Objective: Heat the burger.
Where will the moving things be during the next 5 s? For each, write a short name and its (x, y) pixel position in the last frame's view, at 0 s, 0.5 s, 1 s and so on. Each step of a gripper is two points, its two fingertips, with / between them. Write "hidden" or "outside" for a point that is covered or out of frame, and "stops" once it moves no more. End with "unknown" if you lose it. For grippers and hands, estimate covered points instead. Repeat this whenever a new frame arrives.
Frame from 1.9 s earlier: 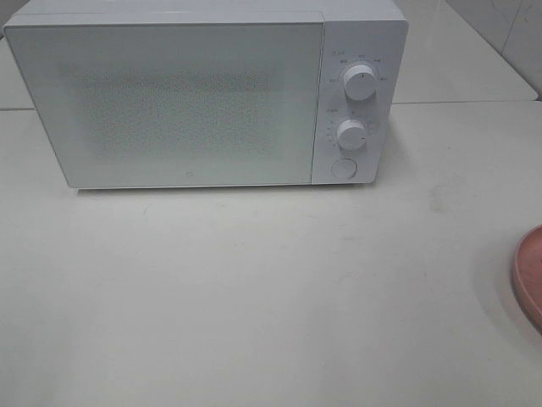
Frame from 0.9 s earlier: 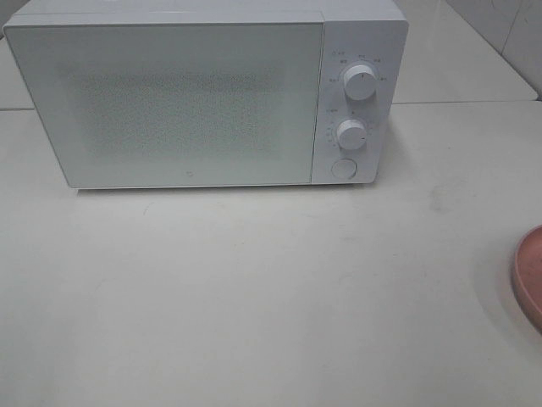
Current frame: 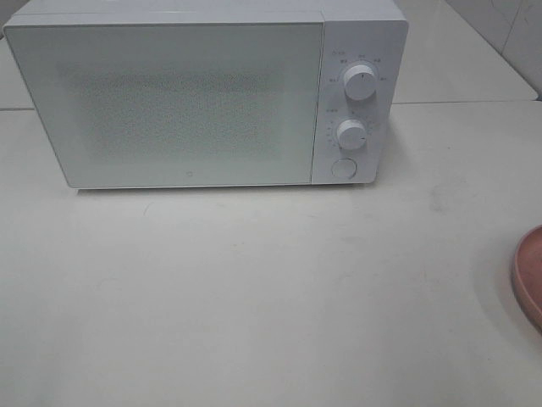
black robot gripper: outside outside (497, 158)/(499, 149) (464, 123)/(467, 115) (436, 104)/(440, 96) (417, 97)/(423, 89) (400, 107)/(406, 103) (382, 148)/(389, 146) (376, 170)/(382, 168) (385, 172)/(390, 172) (393, 190)/(395, 195)

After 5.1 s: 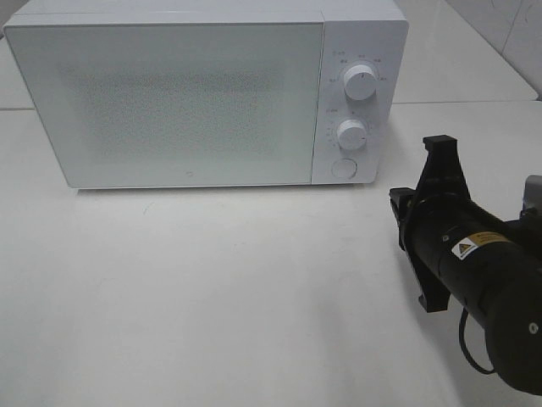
white microwave door: (176, 105) (176, 105) (176, 105) (176, 105) (176, 105) (176, 105) (176, 105) (176, 105) (176, 105) (173, 121) (138, 163)
black robot gripper: (395, 193)/(396, 200) (380, 196)/(382, 203) (365, 198)/(367, 205) (355, 182)/(356, 189) (348, 174)/(350, 181) (344, 172)/(346, 178) (340, 170)/(341, 175) (341, 166)/(342, 171) (340, 165)/(341, 170) stops

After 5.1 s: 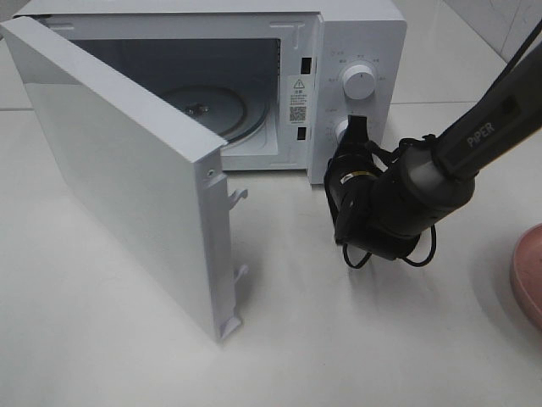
white microwave door: (130, 172) (114, 184) (108, 188) stops
black robot gripper: (339, 162)/(340, 167) (339, 161)/(340, 166) (339, 163)/(340, 169) (330, 187)/(332, 191) (332, 233)/(336, 235) (391, 289)/(397, 289) (445, 318)/(465, 319) (476, 315)/(509, 316) (521, 289)/(540, 287) (503, 294)/(540, 287) (497, 303)/(540, 294)

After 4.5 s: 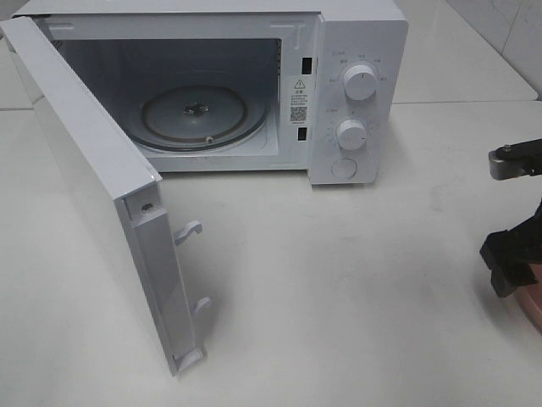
black robot gripper: (503, 294)/(540, 287) (497, 303)/(540, 294) (493, 311)/(540, 298) (494, 312)/(540, 298) (510, 309)/(536, 299) (525, 309)/(534, 302) (539, 313)/(540, 306) (540, 314)/(540, 306) (540, 309)/(540, 301) (540, 301)/(540, 293) (540, 301)/(540, 293)

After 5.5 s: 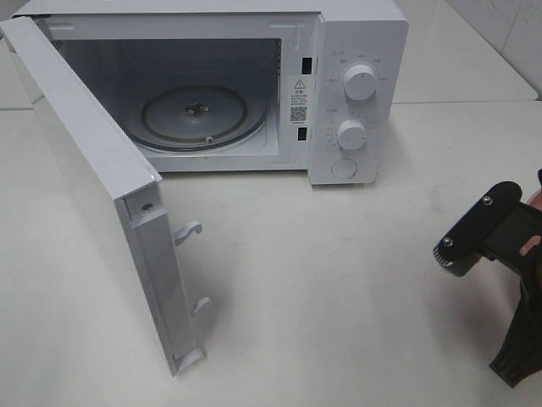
pink plate: (540, 242) (536, 241) (530, 239) (487, 240) (434, 241) (388, 242) (369, 241) (356, 234) (321, 222) (300, 215) (298, 212)
burger: hidden hidden (540, 215) (495, 209) (436, 200) (384, 193) (357, 192) (340, 190) (308, 177) (287, 169) (285, 169)
black robot gripper: (540, 301)/(540, 292) (532, 305)/(533, 295) (522, 309)/(524, 298) (491, 309)/(493, 298) (455, 309)/(456, 297) (423, 307)/(423, 295) (410, 297)/(410, 285) (405, 282)/(405, 270) (380, 262)/(380, 251) (367, 247)/(367, 236) (368, 242)/(367, 231)

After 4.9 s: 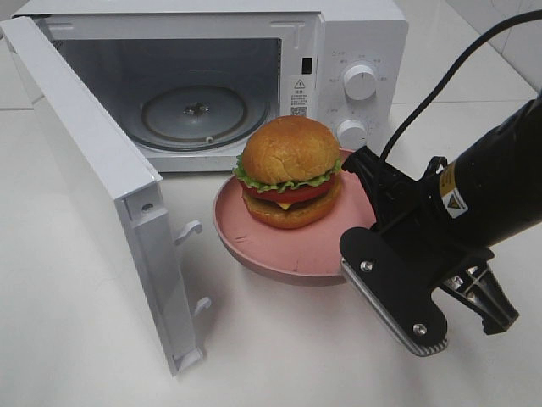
pink plate: (303, 215) (276, 201) (249, 186) (225, 170) (208, 153) (195, 144) (183, 132) (175, 118) (168, 115) (182, 107) (188, 109)
burger: (290, 172) (265, 157) (241, 142) (219, 126) (204, 110) (190, 104) (180, 93) (172, 82) (165, 79) (180, 73) (186, 76)
black robot gripper: (374, 245)/(373, 234) (342, 227)/(341, 217) (309, 210)/(309, 199) (279, 192)/(279, 181) (254, 174)/(254, 164) (230, 164)/(230, 155) (212, 151)/(212, 142) (199, 138)/(199, 130) (188, 135)/(188, 127) (194, 129)/(194, 120) (193, 129)/(193, 120)

